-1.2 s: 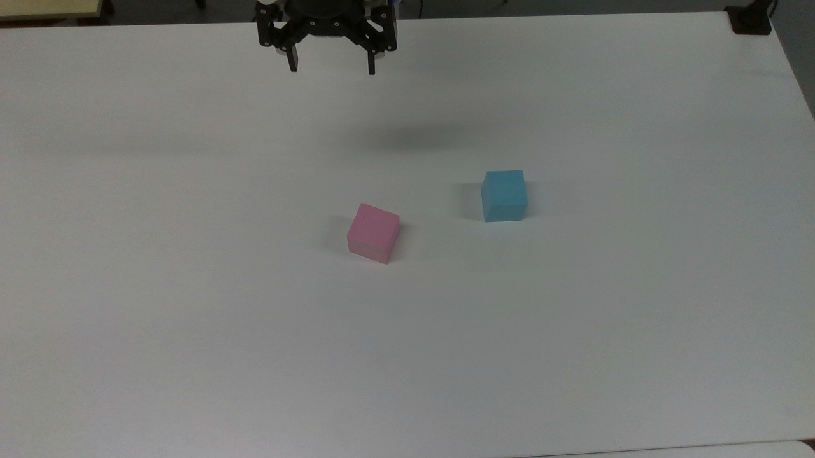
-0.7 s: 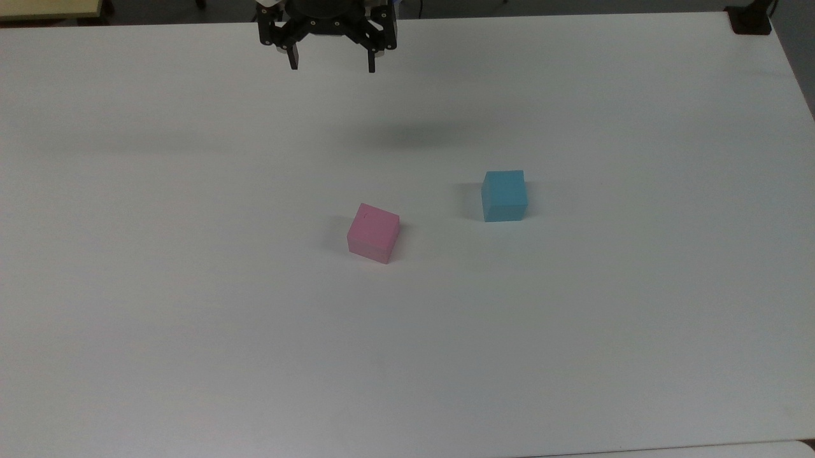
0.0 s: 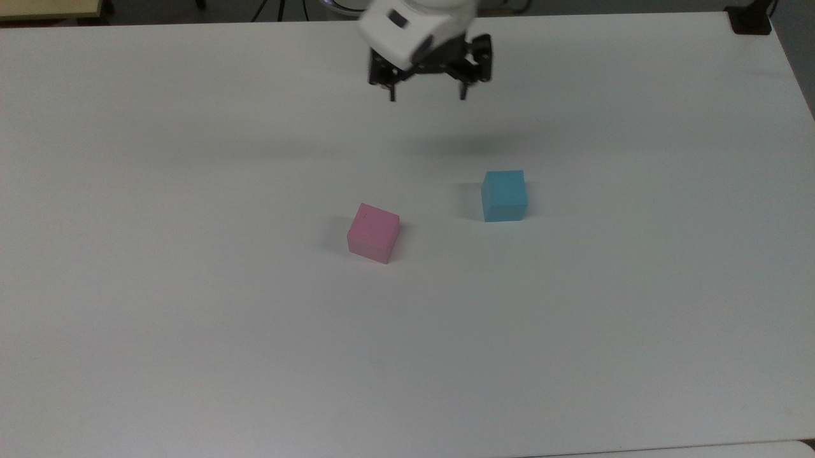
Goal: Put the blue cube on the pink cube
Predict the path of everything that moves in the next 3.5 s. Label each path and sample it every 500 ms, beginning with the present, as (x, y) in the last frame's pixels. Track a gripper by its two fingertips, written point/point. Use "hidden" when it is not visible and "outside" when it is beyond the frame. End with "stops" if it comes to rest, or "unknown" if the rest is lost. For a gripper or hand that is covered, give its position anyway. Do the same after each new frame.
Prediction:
blue cube: (504, 196) (504, 196) (504, 196) (501, 198) (446, 195) (379, 194) (367, 210) (371, 213)
robot gripper: (392, 100)/(462, 99) (455, 153)/(517, 151) (475, 180)/(533, 178) (476, 189)/(524, 187) (427, 186)/(467, 184) (359, 185)/(399, 184) (346, 200)/(386, 200) (337, 199)/(401, 199)

